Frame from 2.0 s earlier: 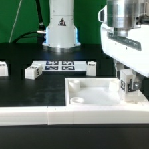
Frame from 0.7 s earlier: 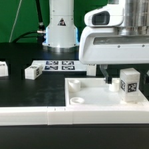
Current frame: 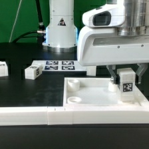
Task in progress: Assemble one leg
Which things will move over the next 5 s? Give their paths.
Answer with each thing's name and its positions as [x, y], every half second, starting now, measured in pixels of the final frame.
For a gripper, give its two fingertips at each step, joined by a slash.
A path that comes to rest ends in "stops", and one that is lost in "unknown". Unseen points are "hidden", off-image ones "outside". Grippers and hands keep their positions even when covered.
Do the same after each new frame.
white table leg with tags: [126, 85] [128, 86] [129, 86] [130, 86] [131, 86] [131, 86] [130, 86] [129, 86] [128, 86] [129, 87] [129, 87]
gripper: [119, 83]/[133, 82] [122, 83]/[136, 84] [124, 82]/[134, 86] [126, 81]/[132, 86] [120, 79]/[141, 88] [117, 81]/[147, 86] [115, 83]/[145, 84] [122, 84]/[136, 84] [122, 84]/[136, 86] [123, 83]/[132, 87] [127, 83]/[129, 88]

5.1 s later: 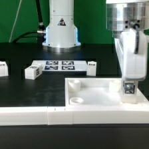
gripper: [127, 83]/[129, 88] [124, 80]/[132, 91] [119, 82]/[142, 89] [116, 83]/[147, 86] [120, 84]/[140, 85] [123, 84]/[137, 86] [125, 83]/[135, 87] [129, 83]/[133, 88] [133, 83]/[132, 89] [125, 81]/[137, 91] [118, 83]/[144, 89]

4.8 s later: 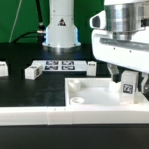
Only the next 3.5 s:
gripper: [119, 82]/[141, 90] [117, 84]/[147, 87] [116, 86]/[142, 87] [122, 86]/[136, 87] [123, 85]/[134, 88] [127, 84]/[130, 89] [128, 84]/[128, 89] [124, 82]/[134, 92]

